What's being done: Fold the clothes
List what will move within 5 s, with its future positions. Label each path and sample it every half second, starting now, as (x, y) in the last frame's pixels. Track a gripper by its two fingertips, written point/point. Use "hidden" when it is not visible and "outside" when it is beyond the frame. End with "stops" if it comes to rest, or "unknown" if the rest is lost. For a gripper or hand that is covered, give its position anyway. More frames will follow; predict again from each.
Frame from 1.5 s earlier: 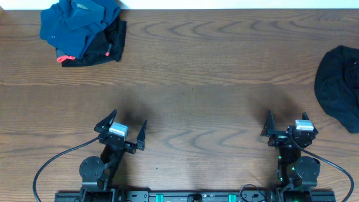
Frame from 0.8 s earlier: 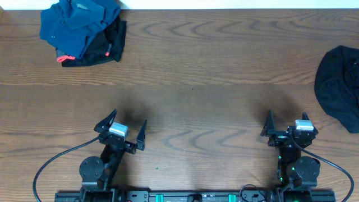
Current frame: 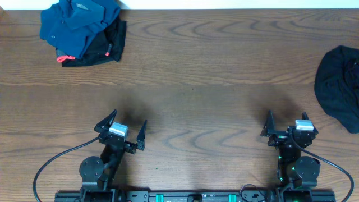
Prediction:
robot's right gripper: (271, 111)/(303, 113) (271, 111)/(303, 113) (271, 111)/(303, 113) (271, 111)/(303, 113) (263, 109)/(292, 107) (282, 95)/(320, 94) (344, 62)/outside outside (347, 76)/outside (341, 79)/outside (350, 83)/(352, 83)

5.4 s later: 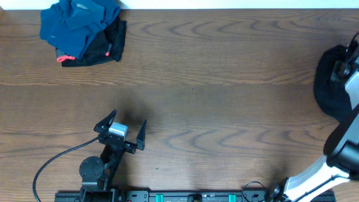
black shirt with white logo: (340, 86) (298, 76) (239, 71) (209, 77) (179, 82) (167, 84) stops
robot's right gripper: (353, 71)/(353, 71) (322, 50)/(322, 50) (235, 47)/(235, 47) (222, 54)/(229, 53) (200, 59)/(215, 57) (169, 79)/(181, 75) (175, 80)/(175, 80) (168, 81)/(181, 75) (168, 92)/(180, 84) (175, 90)/(175, 90) (176, 83)/(176, 83)

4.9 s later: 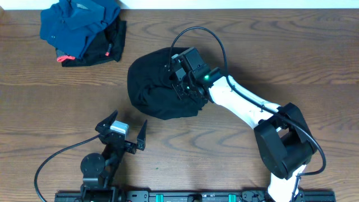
black shirt with white logo: (167, 84) (167, 85) (168, 86) (168, 86) (168, 86) (168, 86) (168, 86) (168, 86) (168, 86) (180, 80) (173, 76)
robot's left gripper: (118, 111)/(146, 121) (120, 113)/(147, 123) (141, 111)/(163, 132) (150, 116)/(169, 143) (150, 116)/(169, 143) (151, 117)/(169, 143) (151, 117)/(169, 144) (151, 117)/(169, 144) (151, 117)/(169, 143) (151, 117)/(169, 143) (157, 119)/(174, 146)
robot's right gripper: (175, 86)/(175, 86) (176, 73)/(176, 73) (208, 42)/(208, 42) (208, 63)/(227, 55) (182, 85)/(199, 79) (180, 90)/(195, 88) (181, 94)/(196, 94) (184, 89)/(184, 89) (173, 73)/(173, 73) (166, 34)/(166, 34) (162, 17)/(162, 17)

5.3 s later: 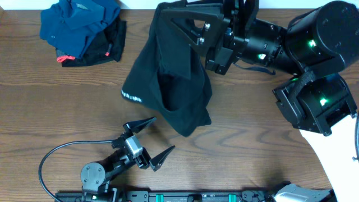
black shirt with white logo: (169, 74) (162, 73) (154, 68) (154, 69) (150, 71) (151, 72) (159, 76) (178, 92) (177, 108) stops
robot's left gripper: (156, 118)/(174, 145) (167, 125)/(181, 157) (154, 113)/(175, 133) (144, 106)/(169, 122) (156, 98)/(181, 114) (166, 104)/(171, 107) (167, 103)/(167, 103) (162, 97)/(162, 97) (139, 73)/(140, 74) (131, 84)/(162, 92) (90, 95)/(122, 85)
robot's right gripper: (165, 15)/(165, 15) (141, 9)/(141, 9) (142, 1)/(142, 1) (139, 5)/(139, 5) (132, 10)/(132, 10) (132, 12)/(132, 12) (152, 18)/(161, 14) (219, 30)/(248, 34) (211, 69)/(238, 73) (196, 99)/(218, 104) (179, 127)/(200, 135)

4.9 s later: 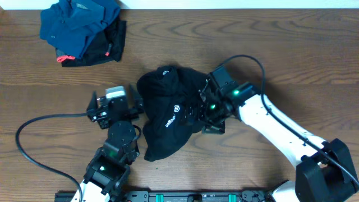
black shirt with white logo: (176, 109) (176, 109) (176, 109) (174, 106) (182, 84) (188, 64) (185, 60) (180, 66) (182, 89) (181, 96) (180, 95)
robot's left gripper: (95, 92)/(127, 85) (82, 100)/(114, 87) (82, 101)/(114, 88) (95, 97)/(127, 90) (125, 94)/(155, 99) (150, 91)/(177, 102) (157, 85)/(183, 96) (168, 84)/(175, 86) (162, 79)/(163, 79) (139, 73)/(167, 79) (102, 83)/(133, 78)
robot's right gripper: (180, 123)/(201, 131) (177, 132)/(196, 140) (181, 131)/(186, 134) (178, 119)/(178, 119) (179, 50)/(179, 50) (173, 12)/(174, 12) (175, 2)/(176, 1) (178, 3)/(179, 3) outside (238, 48)/(252, 50) (195, 81)/(214, 75)

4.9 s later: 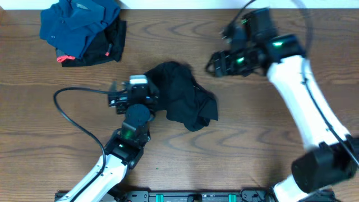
black shirt with white logo: (180, 95) (180, 95) (181, 95) (186, 92) (193, 91) (193, 98) (193, 97) (199, 93) (205, 89) (210, 85) (210, 87)
robot's left gripper: (113, 80)/(144, 78) (96, 92)/(125, 84) (104, 95)/(132, 90) (116, 93)/(145, 91) (134, 90)/(162, 94) (151, 89)/(177, 97) (169, 94)/(181, 100) (171, 91)/(178, 94) (172, 90)/(194, 107) (183, 100)/(199, 122) (181, 95)/(199, 117)
robot's right gripper: (204, 71)/(223, 69) (183, 102)/(197, 90) (189, 96)/(189, 96) (191, 71)/(191, 71) (194, 70)/(194, 70) (195, 74)/(195, 74) (197, 72)/(197, 72) (202, 70)/(202, 70) (220, 58)/(220, 58) (218, 65)/(218, 65) (217, 69)/(217, 69)

